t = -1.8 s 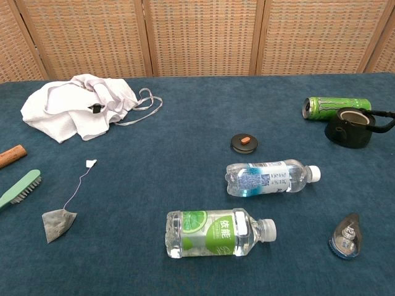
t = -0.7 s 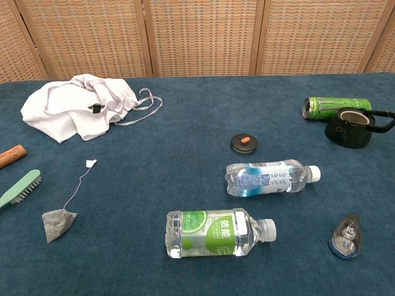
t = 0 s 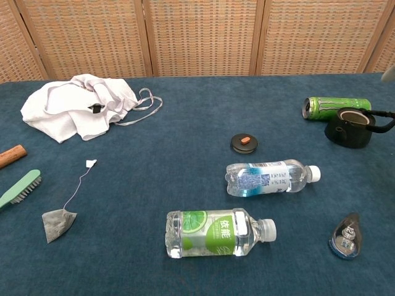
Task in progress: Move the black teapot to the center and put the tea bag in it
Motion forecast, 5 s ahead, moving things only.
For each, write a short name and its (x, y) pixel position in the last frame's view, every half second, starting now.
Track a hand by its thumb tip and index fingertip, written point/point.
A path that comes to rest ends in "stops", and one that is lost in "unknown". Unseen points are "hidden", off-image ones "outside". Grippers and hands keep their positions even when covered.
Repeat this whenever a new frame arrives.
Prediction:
black teapot: (352, 127) (352, 127) (352, 127) (352, 127) (352, 127) (352, 127) (354, 129) (358, 134) (362, 141) (360, 144) (349, 141)
right robot hand: (394, 120)/(383, 80) (394, 132)/(372, 96) (394, 140)/(373, 108) (394, 147)/(377, 116) (394, 151)/(377, 123) (394, 154)/(377, 131) (394, 156)/(380, 139) (391, 154)/(387, 138) (384, 148)/(392, 129) (379, 141)/(393, 119) (367, 132)/(385, 107)

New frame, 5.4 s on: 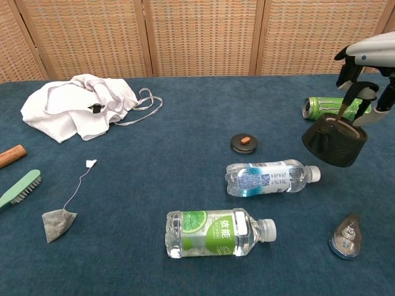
black teapot: (337, 135) (315, 128) (277, 119) (248, 120) (221, 132) (202, 144) (196, 157) (197, 166) (195, 176) (195, 180) (197, 177)
right robot hand: (354, 125)/(375, 97) (329, 115)/(348, 86) (282, 106)/(298, 77) (252, 106)/(266, 78) (228, 116)/(240, 89) (207, 130)/(218, 103) (197, 146)/(206, 120) (196, 157)/(205, 132) (200, 166)/(208, 142) (205, 169)/(211, 147) (204, 169)/(209, 147)

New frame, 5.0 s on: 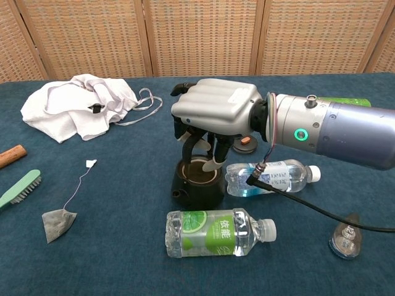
left robot hand: outside outside outside outside outside outside outside outside (0, 126)/(64, 97) (24, 137)/(81, 104) (54, 148)/(99, 116)
right robot hand: (204, 169)/(209, 147) (211, 178)/(209, 160) (214, 173)/(188, 151) (215, 168)/(177, 141) (221, 159)/(177, 127) (253, 132)/(215, 95) (318, 106)/(297, 72) (383, 106)/(367, 73) outside outside outside

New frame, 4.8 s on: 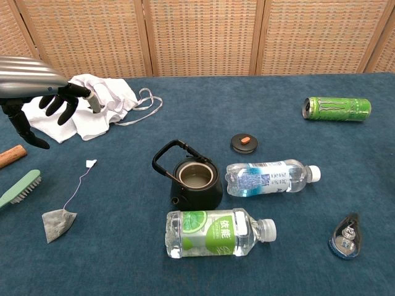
tea bag with string and tag: (59, 223) (59, 223) (59, 223) (59, 223) (59, 223) (59, 223) (59, 223) (59, 222) (60, 220) (67, 211) (82, 195)
left robot hand: (48, 147)/(98, 112) (64, 149)/(101, 122) (76, 158)/(97, 144) (81, 165)/(99, 151) (87, 167)/(100, 155) (89, 168)/(100, 157) (92, 165)/(98, 159) (95, 162)/(97, 160) (96, 158)/(99, 158) (98, 144)/(101, 144) (102, 122)/(105, 122)

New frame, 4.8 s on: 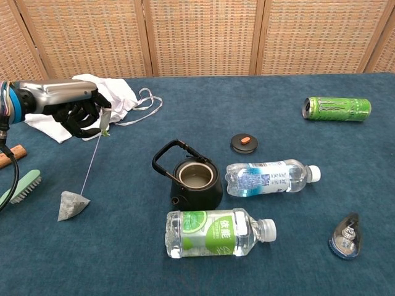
tea bag with string and tag: (73, 203) (96, 184) (147, 147) (165, 125) (161, 144) (175, 163) (186, 167) (187, 171) (188, 174) stops
left robot hand: (101, 130)/(103, 130) (104, 109)/(107, 110) (112, 85)/(115, 84) (128, 54)/(132, 53) (151, 54)/(155, 53) (167, 75)/(171, 73) (169, 93)/(173, 92) (150, 121)/(154, 121) (134, 146)/(145, 146) (126, 163)/(155, 156) (122, 169)/(167, 152)

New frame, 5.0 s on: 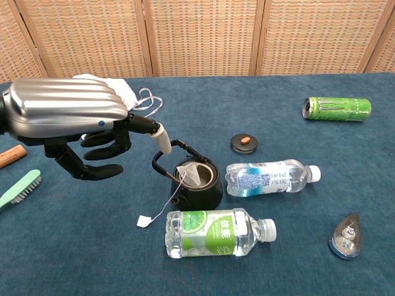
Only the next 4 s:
tea bag with string and tag: (188, 176) (188, 176) (188, 176) (189, 176) (193, 180) (194, 184) stops
left robot hand: (122, 169)/(167, 152) (131, 152)/(173, 156) (143, 148)/(178, 164) (158, 153)/(184, 172) (171, 158)/(193, 178) (172, 164)/(193, 183) (157, 131)/(188, 144) (86, 101)/(131, 86) (0, 74)/(12, 41)

